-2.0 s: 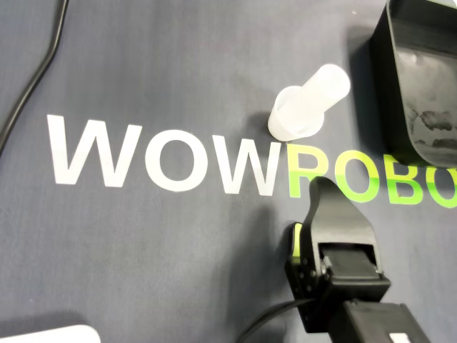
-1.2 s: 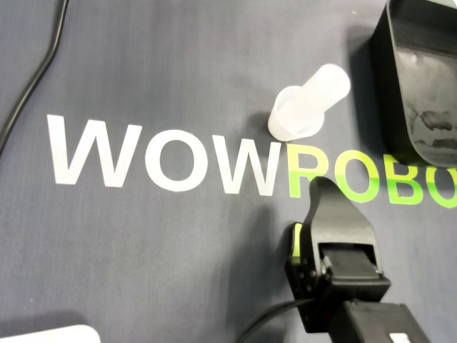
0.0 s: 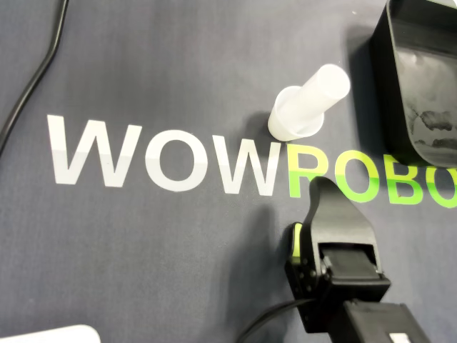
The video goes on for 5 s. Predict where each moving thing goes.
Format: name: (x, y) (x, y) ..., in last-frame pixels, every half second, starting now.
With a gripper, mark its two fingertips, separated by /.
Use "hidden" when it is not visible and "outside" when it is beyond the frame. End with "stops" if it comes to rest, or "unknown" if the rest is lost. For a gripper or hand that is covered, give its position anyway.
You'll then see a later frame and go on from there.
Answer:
gripper: (296, 200)/(290, 226) (296, 200)/(290, 226) (296, 200)/(290, 226) (298, 200)/(292, 226) (307, 176)/(312, 200) (306, 153)/(335, 163) (344, 70)/(386, 78) (331, 71)/(370, 79) (303, 80)/(338, 87) (289, 77)/(321, 82) (278, 71)/(305, 74)

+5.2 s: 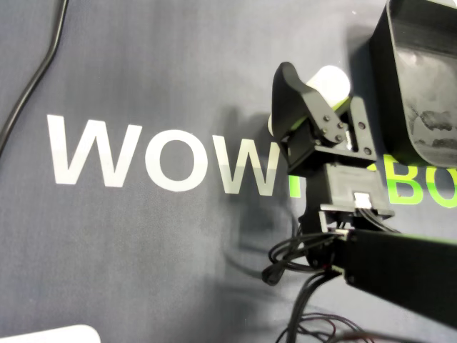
white plastic tube: (314, 100) (317, 99) (327, 92) (365, 63) hidden hidden hidden hidden (454, 9) (416, 38) (381, 63)
gripper: (282, 72)/(303, 74) (294, 72)/(300, 72) (302, 64)/(307, 65) (360, 6)/(366, 8) outside outside outside outside outside outside (349, 34)/(355, 35)

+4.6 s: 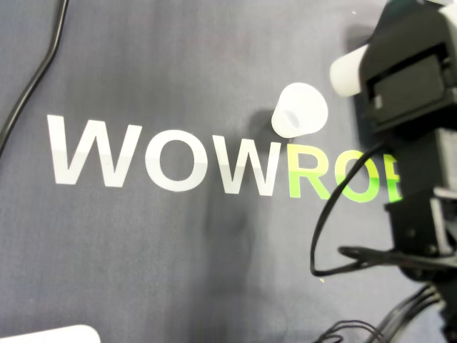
white plastic tube: (407, 46) (375, 67) (346, 59) (327, 77) (323, 83) (318, 88) (316, 91) stops
gripper: outside (344, 34)/(351, 35) (311, 33)/(317, 33) (303, 39)/(312, 39) (309, 23)/(332, 26) outside/(391, 8) (326, 129)/(316, 158) (297, 191)/(291, 216) (297, 195)/(288, 220) stops

